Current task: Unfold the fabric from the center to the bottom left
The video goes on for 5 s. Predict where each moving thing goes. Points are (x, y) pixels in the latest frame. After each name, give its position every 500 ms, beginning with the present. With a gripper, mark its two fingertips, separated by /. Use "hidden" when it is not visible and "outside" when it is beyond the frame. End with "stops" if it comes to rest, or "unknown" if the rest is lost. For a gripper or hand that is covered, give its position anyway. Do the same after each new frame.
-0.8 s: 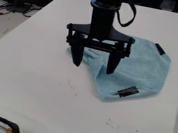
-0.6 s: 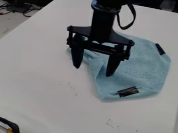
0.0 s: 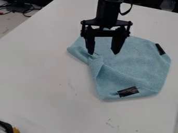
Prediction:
light blue cloth: (122, 64) (122, 64) (122, 64) (122, 64) (122, 64) (122, 64) (122, 64) (122, 64) (120, 64) (117, 66) (113, 68)
black robot gripper: (91, 54)/(115, 54) (90, 52)/(110, 50) (88, 53)/(105, 50) (88, 56)/(103, 54) (85, 58)/(99, 56) (87, 59)/(97, 57) (89, 59)/(94, 57) (88, 57)/(93, 55) (83, 56)/(88, 54) (73, 64)/(78, 61) (66, 73)/(75, 66)

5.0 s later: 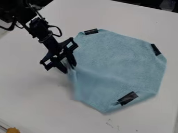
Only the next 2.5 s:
black robot gripper: (66, 73)/(75, 66) (56, 77)/(71, 66) (52, 75)/(71, 65) (58, 64)/(80, 59) (72, 48)/(95, 46) (84, 36)/(107, 35)

